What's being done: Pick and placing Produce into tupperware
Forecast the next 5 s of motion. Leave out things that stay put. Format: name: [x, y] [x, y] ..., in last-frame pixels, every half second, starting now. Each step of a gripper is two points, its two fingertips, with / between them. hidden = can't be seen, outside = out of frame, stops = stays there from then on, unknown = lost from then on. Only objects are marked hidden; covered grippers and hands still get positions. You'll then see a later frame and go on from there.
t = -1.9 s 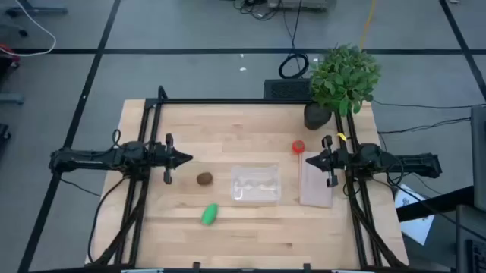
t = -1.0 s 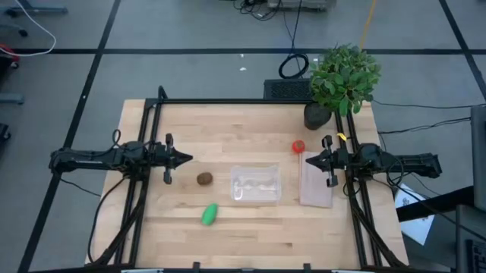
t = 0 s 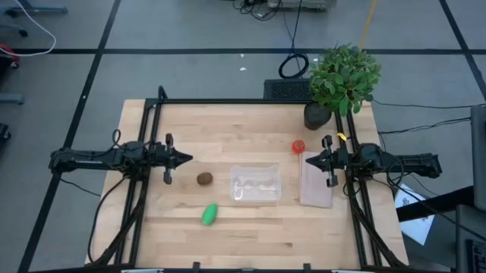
robot's left gripper: [193, 157]/[193, 159] [193, 157]/[193, 159] [193, 157]/[193, 158] [193, 156]/[193, 157] [192, 155]/[192, 156] [189, 148]/[189, 150] [192, 133]/[194, 145] [200, 150]/[201, 164] [204, 164]/[204, 177] [204, 171]/[204, 184] [205, 171]/[206, 184]

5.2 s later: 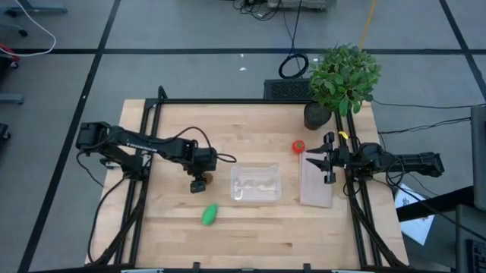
brown kiwi: [204, 178] [204, 178] [204, 178] [205, 178] [207, 174] [214, 165] [220, 156] [215, 146] [200, 139] [193, 140] [197, 145]
robot's left gripper: [205, 172]/[206, 184] [206, 173]/[207, 185] [207, 172]/[208, 184] [208, 173]/[208, 183] [211, 169]/[210, 179] [220, 161]/[218, 173] [226, 152]/[223, 165] [219, 139]/[217, 153] [204, 131]/[203, 145] [194, 132]/[194, 146] [201, 139]/[200, 153]

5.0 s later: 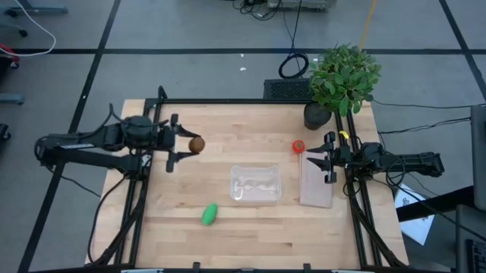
brown kiwi: [197, 145] [193, 146] [190, 147] [194, 152] [194, 149] [194, 136] [209, 129] [225, 128] [243, 130] [254, 146] [254, 162]
robot's left gripper: [201, 138]/[200, 153] [195, 137]/[195, 151] [195, 141]/[194, 155] [197, 146]/[197, 160] [198, 147]/[197, 160] [195, 129]/[196, 143] [213, 122]/[212, 137] [228, 119]/[225, 134] [248, 123]/[243, 138] [260, 142]/[255, 153] [259, 161]/[253, 171]

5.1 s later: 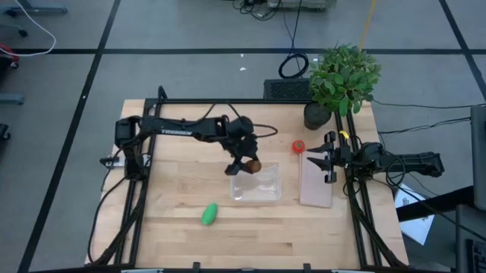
brown kiwi: [253, 166] [249, 172] [245, 177] hidden hidden hidden hidden hidden hidden hidden hidden
clear plastic container: [256, 184] [256, 184] [256, 184] [254, 184] [251, 184] [248, 184] [246, 184] stops
robot's left gripper: [258, 163]/[252, 173] [254, 170]/[249, 179] [250, 174]/[244, 184] [249, 178]/[241, 186] [248, 180]/[239, 187] [249, 180]/[239, 187] [245, 179]/[234, 184] [248, 182]/[237, 187] [249, 180]/[239, 185] stops

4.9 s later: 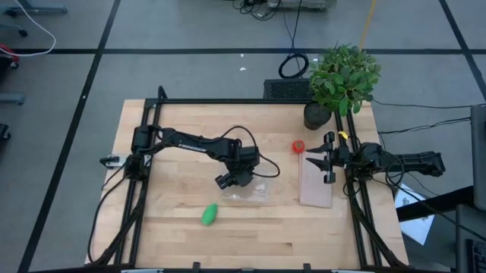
robot's left gripper: [248, 177]/[238, 184] [249, 174]/[238, 182] [253, 168]/[242, 177] [242, 166]/[241, 167] [236, 141]/[236, 141] [213, 109]/[213, 110] [197, 107]/[197, 107] [200, 128]/[200, 128] [189, 130]/[189, 130] [197, 140]/[197, 140] [196, 142]/[196, 142]

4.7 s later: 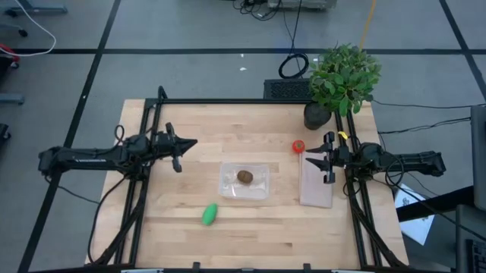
robot's right gripper: [306, 158]/[306, 151] [306, 158]/[306, 152] [306, 141]/[309, 135] [301, 138]/[309, 128] [297, 135]/[307, 126] [294, 139]/[303, 131] [294, 147]/[302, 137] [296, 149]/[302, 138] [298, 150]/[299, 137] stops

